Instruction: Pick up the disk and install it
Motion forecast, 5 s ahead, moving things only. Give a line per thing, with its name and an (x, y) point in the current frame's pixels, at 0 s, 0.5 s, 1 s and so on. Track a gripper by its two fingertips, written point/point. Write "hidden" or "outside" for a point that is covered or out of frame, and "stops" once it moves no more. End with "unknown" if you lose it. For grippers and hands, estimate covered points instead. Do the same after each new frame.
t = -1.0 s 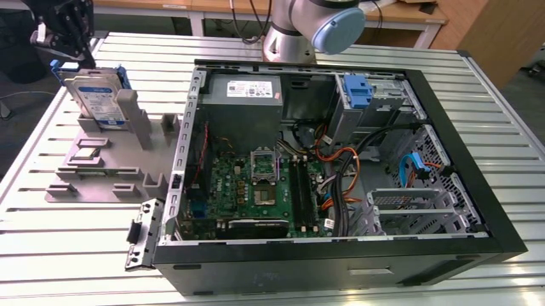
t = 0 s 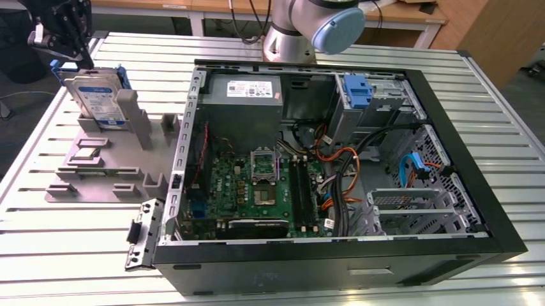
black robot gripper: (87, 70)/(90, 67) (86, 71)/(91, 66) (84, 73)/(93, 63) (82, 77)/(95, 59) (81, 79)/(97, 57) (83, 82)/(98, 59) (86, 86)/(100, 64) (88, 89)/(102, 67) stops

